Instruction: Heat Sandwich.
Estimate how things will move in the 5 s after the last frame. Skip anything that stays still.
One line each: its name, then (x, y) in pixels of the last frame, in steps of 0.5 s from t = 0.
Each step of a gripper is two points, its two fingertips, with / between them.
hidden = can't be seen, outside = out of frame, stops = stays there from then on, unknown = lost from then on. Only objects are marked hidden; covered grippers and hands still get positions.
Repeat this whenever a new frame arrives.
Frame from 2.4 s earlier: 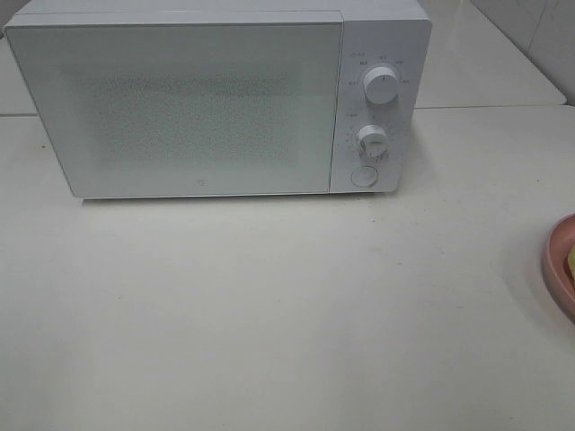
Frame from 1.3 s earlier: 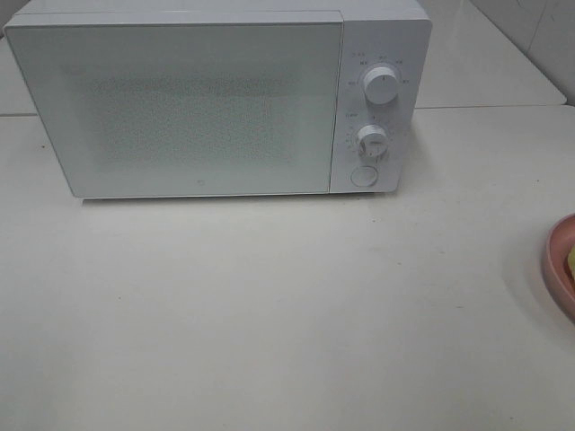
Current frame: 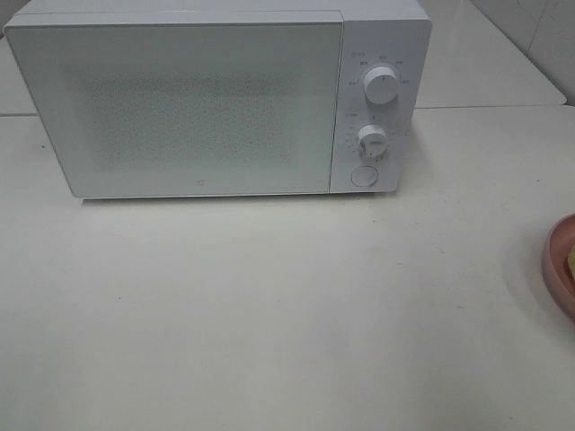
black robot gripper: outside (542, 121)/(553, 121) (499, 123)/(525, 111) (458, 144)/(478, 136) (417, 165)/(431, 161) (376, 186)/(385, 186) (400, 160)/(407, 162) (401, 163)/(404, 171) (402, 189)/(403, 196) (388, 198)/(390, 205) (378, 192)/(380, 199)

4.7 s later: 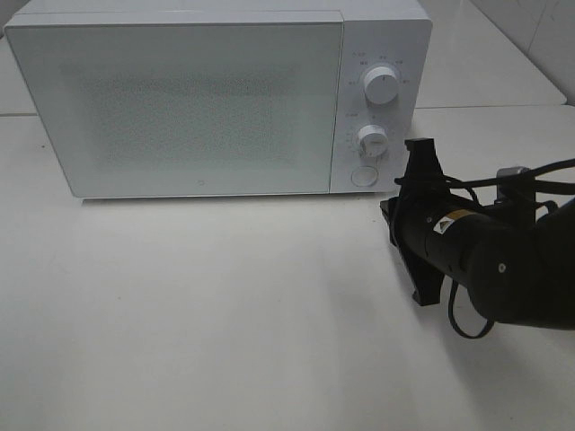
white microwave door: (186, 110) (186, 110) (186, 110) (186, 110) (186, 110) (182, 119) (146, 170) (96, 209) (77, 218) stops
black robot gripper: (383, 202)/(385, 209) (375, 186)/(376, 192) (372, 178)/(374, 185) (363, 174)/(364, 180) (359, 173)/(361, 180) (357, 173)/(359, 179) (357, 172)/(358, 179) (357, 173)/(358, 179) (361, 175)/(362, 181) (371, 179)/(373, 185) (381, 183)/(383, 189)

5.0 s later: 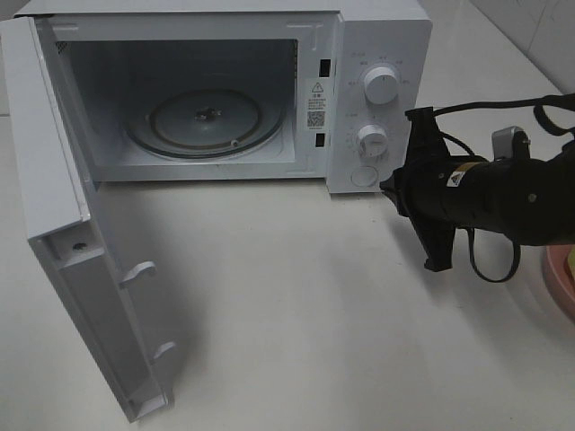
black robot gripper: (381, 183)/(383, 189) (384, 220)/(387, 224) (411, 251)/(418, 255) (439, 284)/(473, 281) (470, 262)/(513, 254) (527, 281)/(561, 269) (538, 297)/(572, 279) (528, 307)/(565, 285) (522, 315)/(557, 291) (530, 319)/(560, 297) (545, 317)/(564, 300)

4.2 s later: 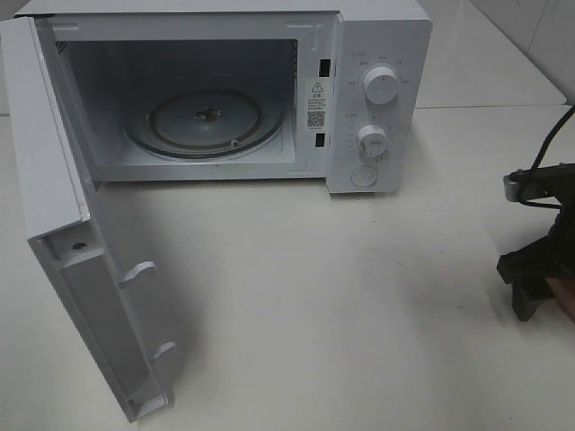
pink plate: (570, 268) (570, 268) (570, 268) (570, 268) (570, 268) (570, 265) (568, 262) (565, 257) (562, 251) (540, 250) (509, 247)
sandwich: hidden hidden hidden hidden hidden hidden hidden hidden (567, 248) (548, 245) (519, 241)
black robot gripper: (522, 320)/(557, 295) (536, 318)/(562, 298) (550, 316)/(566, 301) (563, 314)/(570, 302) (565, 311)/(572, 300) (558, 310)/(566, 299) (547, 309)/(555, 298) (532, 307)/(540, 296) (517, 305)/(525, 295) (497, 309)/(504, 298) (474, 314)/(480, 300)

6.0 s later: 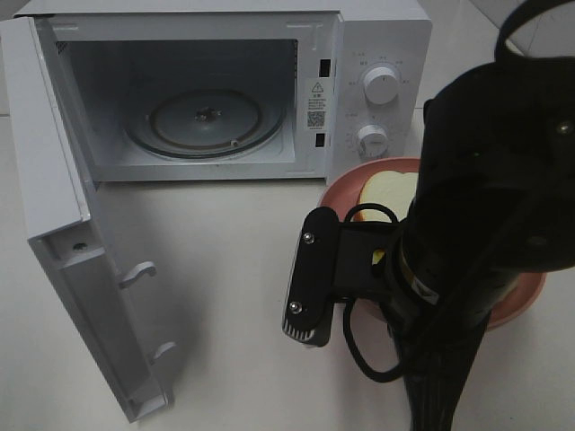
pink plate: (430, 244) (383, 244) (325, 239) (302, 229) (278, 219) (249, 204) (233, 174) (214, 163) (198, 157) (183, 148) (179, 136)
sandwich: (429, 229) (382, 230) (324, 225) (302, 216) (280, 206) (252, 191) (238, 163) (217, 154) (201, 148) (187, 141) (182, 130)
black robot gripper: (421, 324)/(422, 306) (401, 322)/(398, 304) (376, 303)/(368, 287) (361, 285)/(353, 271) (346, 267)/(337, 254) (318, 242)/(311, 231) (298, 208)/(291, 198) (274, 196)/(268, 185) (256, 189)/(251, 179) (239, 180)/(235, 170) (230, 168)/(226, 158)

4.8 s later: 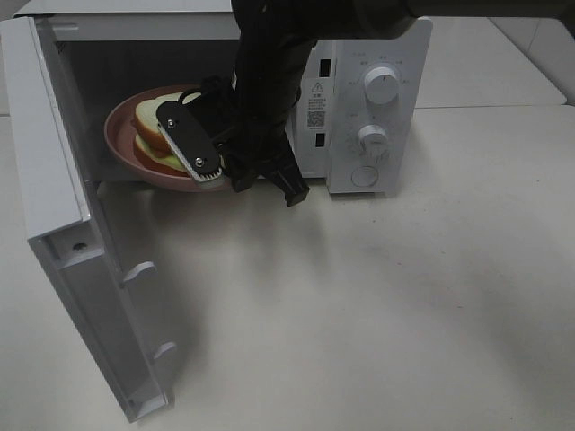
pink plate: (178, 138) (181, 132) (181, 125) (193, 119) (205, 118) (204, 120) stops
sandwich: (181, 132) (183, 127) (181, 119) (190, 113) (203, 110) stops
black robot gripper: (231, 171)/(226, 161) (228, 164)/(225, 154) (225, 158)/(221, 148) (227, 154)/(225, 144) (234, 153)/(232, 143) (232, 155)/(230, 144) (230, 157)/(229, 146) (234, 160)/(233, 139) (240, 163)/(240, 130) (254, 171)/(254, 133) (270, 183)/(270, 143)

